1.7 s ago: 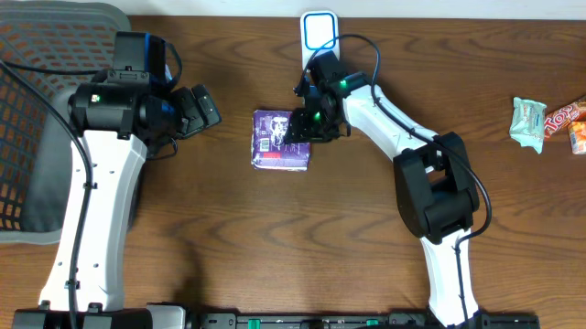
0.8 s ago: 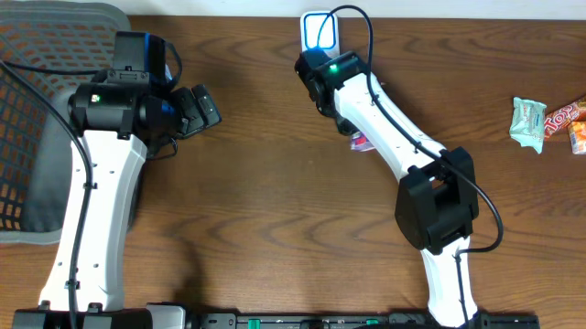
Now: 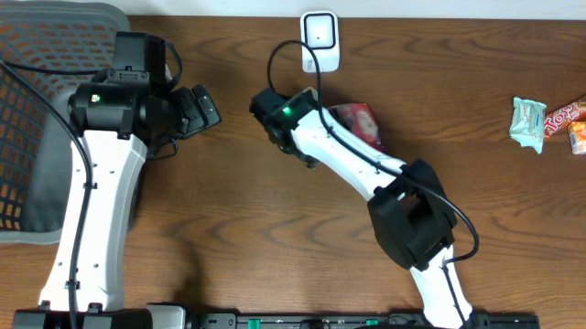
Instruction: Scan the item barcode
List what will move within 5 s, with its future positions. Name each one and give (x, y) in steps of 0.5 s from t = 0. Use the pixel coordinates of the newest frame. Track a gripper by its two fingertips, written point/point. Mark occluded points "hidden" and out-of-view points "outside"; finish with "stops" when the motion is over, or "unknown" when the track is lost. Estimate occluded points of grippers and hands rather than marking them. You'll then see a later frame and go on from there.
purple and red packet: (352, 133) (345, 137) (339, 141) (333, 141) (324, 122) (320, 111) (318, 109) (329, 91) (350, 63) (371, 35) (460, 63)
robot's right gripper: (328, 141)/(348, 129) (339, 109)/(375, 101) (350, 128)/(371, 128) (345, 143)/(345, 143) (329, 121)/(329, 121) (328, 120)/(328, 121) (328, 115)/(328, 115) (312, 65)/(312, 65) (329, 20)/(329, 20) (364, 30)/(364, 30) (546, 86)/(546, 86)

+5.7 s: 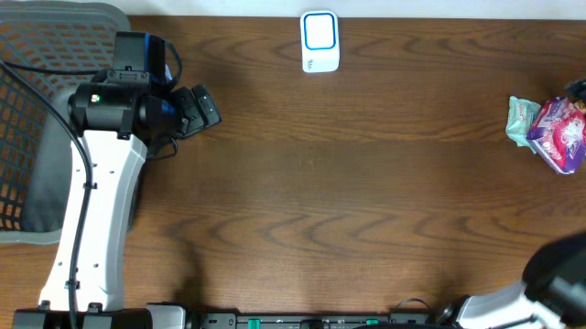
robot's right gripper: (569, 87)/outside (487, 131)/(530, 163) (436, 214)/(479, 238) (430, 223)/(470, 252) (433, 206)/(476, 226) (435, 185)/(482, 192) (424, 186)/(473, 179) (422, 184)/(472, 177) (431, 181)/(481, 179) (430, 186)/(479, 188) (430, 186)/(479, 188)

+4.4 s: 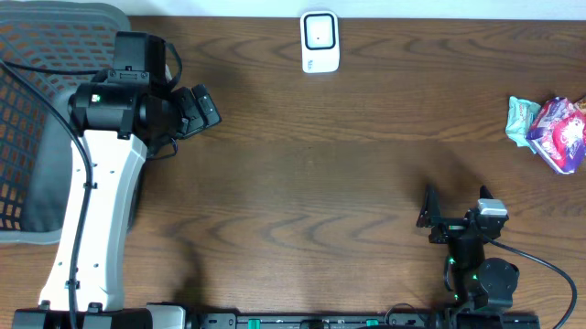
robot's left gripper: (166, 133)/(213, 112) (166, 133)/(212, 112) (166, 133)/(213, 112) (166, 133)/(212, 112) (166, 160)/(212, 146) (168, 182)/(212, 176) (164, 178)/(209, 178) (162, 180)/(211, 184) (162, 184)/(210, 188) (157, 185)/(206, 187) (156, 185)/(206, 187)

